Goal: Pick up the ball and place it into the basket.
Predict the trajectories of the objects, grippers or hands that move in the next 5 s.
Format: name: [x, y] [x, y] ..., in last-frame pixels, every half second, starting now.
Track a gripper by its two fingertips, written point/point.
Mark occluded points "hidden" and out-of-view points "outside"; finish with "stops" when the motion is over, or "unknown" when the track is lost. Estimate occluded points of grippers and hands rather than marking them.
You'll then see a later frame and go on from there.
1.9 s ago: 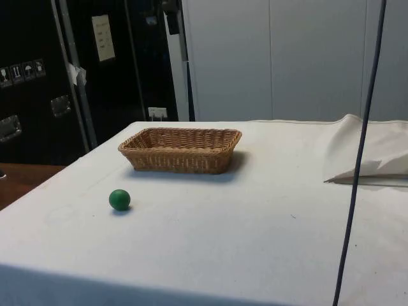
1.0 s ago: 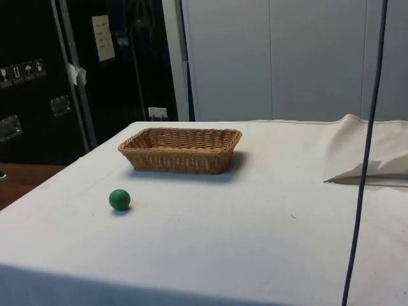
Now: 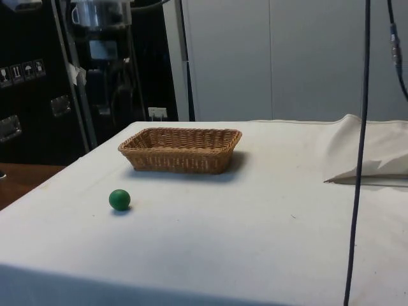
green ball: [120, 200] [120, 200] [120, 200] [120, 200] [120, 200] [122, 200] [121, 189] [118, 169] [114, 150] [116, 129] [121, 108]
black two-finger gripper: [107, 128]/[127, 113] [101, 157]/[121, 140] [100, 184]/[120, 165] [109, 204]/[128, 183] [112, 210]/[131, 189] [117, 209]/[129, 195] [118, 197]/[125, 187] [114, 179]/[122, 169] [110, 160]/[119, 151] [111, 140]/[120, 131] [115, 118]/[126, 109]

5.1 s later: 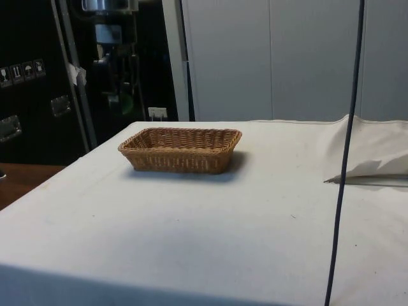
green ball: [122, 104] [133, 92] [152, 99] [170, 110] [183, 125] [190, 139] [192, 142] stops
black two-finger gripper: [116, 114]/[127, 105] [128, 101]/[138, 94] [147, 108]/[156, 101] [166, 119]/[173, 112] [180, 134]/[186, 127] [187, 147]/[194, 140] [188, 149]/[196, 141] [184, 147]/[199, 135] [181, 133]/[197, 121] [175, 121]/[195, 111] [166, 121]/[189, 110]

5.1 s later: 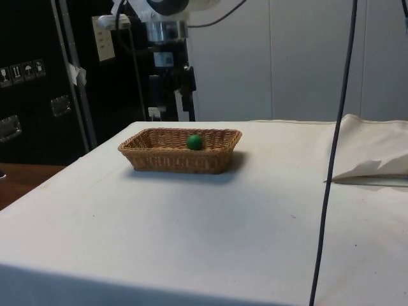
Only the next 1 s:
black two-finger gripper: [164, 120]/[188, 110] [152, 119]/[174, 110] [146, 106]/[169, 98]

